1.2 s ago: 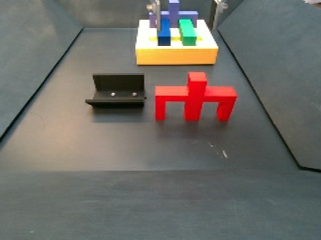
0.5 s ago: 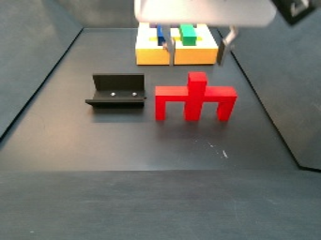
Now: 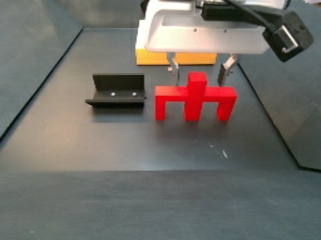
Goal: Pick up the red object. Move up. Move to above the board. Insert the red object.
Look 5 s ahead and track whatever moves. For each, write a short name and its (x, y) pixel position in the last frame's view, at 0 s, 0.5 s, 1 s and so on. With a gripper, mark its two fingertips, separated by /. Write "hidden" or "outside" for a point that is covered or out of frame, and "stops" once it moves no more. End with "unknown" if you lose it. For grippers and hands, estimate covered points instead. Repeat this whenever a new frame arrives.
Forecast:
red three-legged block: (196, 97) (196, 97) (196, 97) (198, 97) (200, 96) (202, 96) (203, 92) (206, 70) (211, 33) (215, 4) hidden
gripper: (176, 83)/(217, 83) (176, 85)/(218, 85) (177, 88)/(217, 88) (184, 88)/(210, 88) (189, 86)/(207, 86) (191, 87)/(209, 86) (191, 89)/(209, 88) (194, 67)/(214, 67) outside outside outside

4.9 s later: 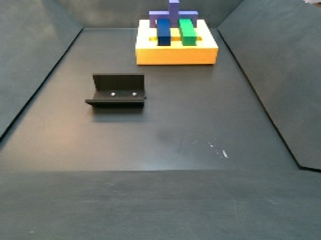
red three-legged block: hidden hidden hidden (176, 3) (176, 6) (177, 9) (177, 11) (178, 14) (177, 18) (177, 20) (176, 21)
gripper: outside outside outside outside outside outside outside (171, 2)/(184, 3) (170, 7)/(183, 8) (169, 9)/(182, 9) (168, 10)/(181, 10)

